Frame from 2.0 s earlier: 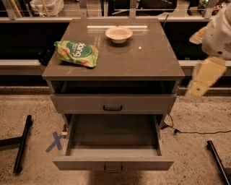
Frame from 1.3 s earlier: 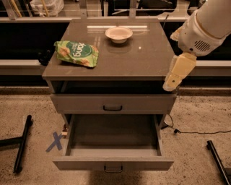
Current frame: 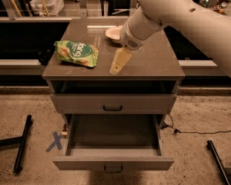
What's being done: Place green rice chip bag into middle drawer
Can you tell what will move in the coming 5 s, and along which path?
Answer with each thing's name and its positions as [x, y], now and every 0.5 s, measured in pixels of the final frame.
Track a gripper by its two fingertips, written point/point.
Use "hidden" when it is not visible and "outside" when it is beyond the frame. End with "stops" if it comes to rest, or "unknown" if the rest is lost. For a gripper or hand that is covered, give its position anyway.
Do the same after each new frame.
green rice chip bag: [77, 53] [77, 53] [77, 53] [77, 53] [77, 53] [77, 53] [77, 52] [77, 51] [73, 50] [70, 48] [74, 46]
robot gripper: [113, 73]/[116, 35] [109, 72]/[112, 35] [99, 67]/[103, 33] [90, 67]/[94, 34] [81, 67]/[86, 35] [75, 66]/[79, 37] [73, 62]/[76, 38] [71, 57]/[74, 41] [69, 51]/[71, 42] [68, 46]/[69, 40] [74, 44]/[75, 37]

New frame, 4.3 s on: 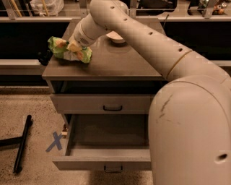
green rice chip bag: [70, 50] [72, 46] [74, 47] [73, 51] [67, 63] [71, 87] [73, 96] [75, 109] [80, 122] [84, 124] [94, 130]
robot gripper: [67, 48]/[69, 42] [72, 44]/[73, 38] [75, 44]/[76, 37] [74, 47]/[75, 41] [70, 57]/[71, 51] [73, 81]/[74, 75] [74, 89]/[74, 83] [76, 102]/[76, 97] [80, 116]/[81, 111] [84, 118]/[86, 114] [94, 124]/[96, 120]

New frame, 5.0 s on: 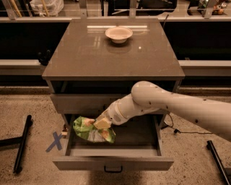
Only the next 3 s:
green rice chip bag: [94, 130] [104, 132] [110, 133] [115, 135] [124, 137] [127, 139] [127, 141]
robot gripper: [94, 124]/[96, 120] [103, 127]/[105, 123] [108, 128]/[110, 125] [113, 129]/[115, 126] [121, 132]/[123, 129] [124, 131]/[125, 128] [122, 134]/[122, 131]

